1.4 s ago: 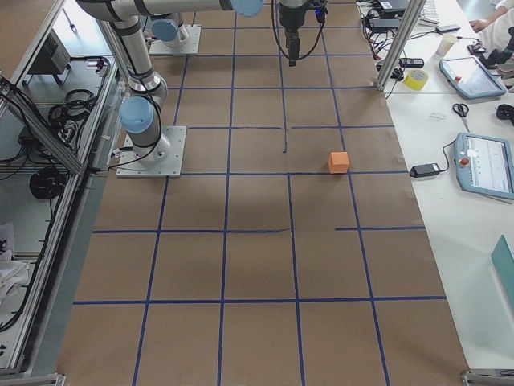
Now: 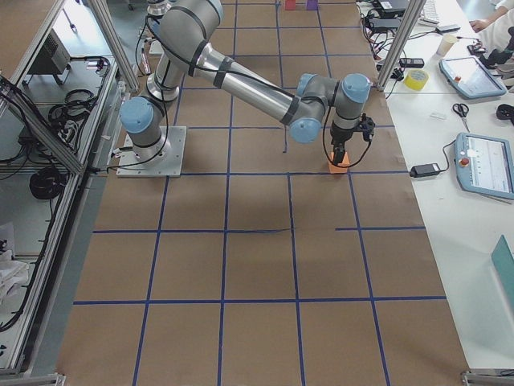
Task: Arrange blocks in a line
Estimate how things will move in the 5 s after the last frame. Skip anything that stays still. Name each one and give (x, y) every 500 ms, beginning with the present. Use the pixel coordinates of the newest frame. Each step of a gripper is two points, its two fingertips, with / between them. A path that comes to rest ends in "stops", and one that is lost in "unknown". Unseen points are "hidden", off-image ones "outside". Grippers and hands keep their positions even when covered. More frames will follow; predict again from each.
orange block: (338, 162) (338, 162) (338, 162) (338, 162) (337, 152) (332, 123) (328, 95) (323, 81) (317, 80) (311, 78) (310, 78)
robot's left gripper: outside outside outside outside outside outside outside outside outside outside (291, 9)/(293, 19)
robot's right gripper: (334, 144)/(334, 163) (338, 144)/(339, 162) (336, 149)/(338, 168) (334, 155)/(338, 172) (335, 157)/(339, 168) (340, 127)/(343, 138) (330, 91)/(330, 101) (315, 72)/(316, 81) (310, 73)/(311, 81) stops

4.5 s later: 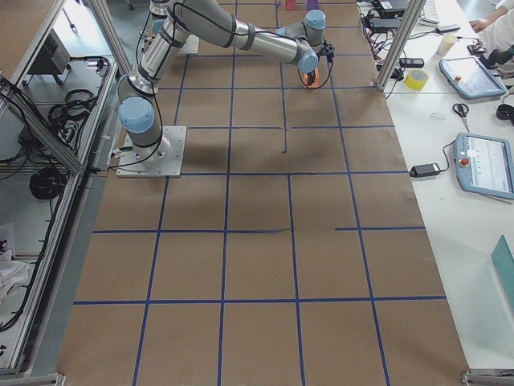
orange block: (311, 78) (310, 78) (309, 78) (309, 78) (309, 78) (309, 78) (309, 78) (310, 76) (311, 73) (308, 44) (306, 18)
robot's left gripper: outside (290, 8)/(292, 18) (297, 22)/(299, 32) (296, 28)/(298, 38) (302, 38)/(304, 49) (312, 57)/(315, 68) (312, 69)/(314, 81) (309, 75)/(311, 86) (311, 71)/(312, 79) (310, 45)/(313, 52) (307, 13)/(308, 19)
robot's right gripper: (309, 76)/(310, 85) (307, 76)/(309, 84) (307, 75)/(309, 84) (311, 65)/(314, 79) (318, 63)/(318, 78) (309, 57)/(308, 73) (299, 48)/(300, 65) (290, 53)/(291, 69) (289, 54)/(291, 70) (285, 50)/(287, 66) (282, 49)/(284, 65)

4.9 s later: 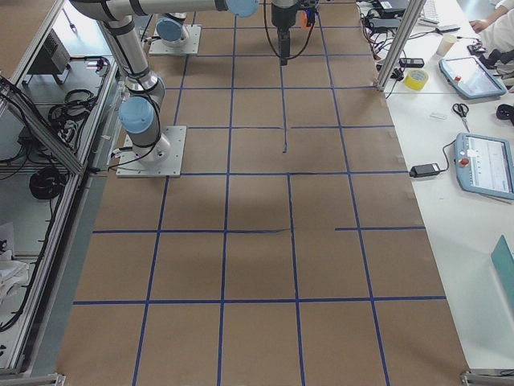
robot's left gripper: (307, 19)/(309, 25) outside/(305, 2) outside outside outside outside/(303, 0) outside/(303, 3) (302, 0)/(302, 5) stops

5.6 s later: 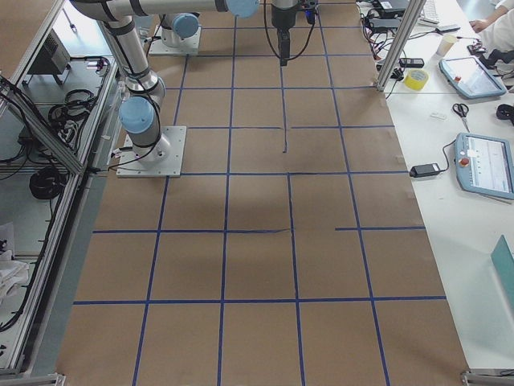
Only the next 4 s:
robot's left gripper: (301, 3)/(301, 7) (301, 5)/(301, 9) outside/(302, 4) outside outside outside outside stops

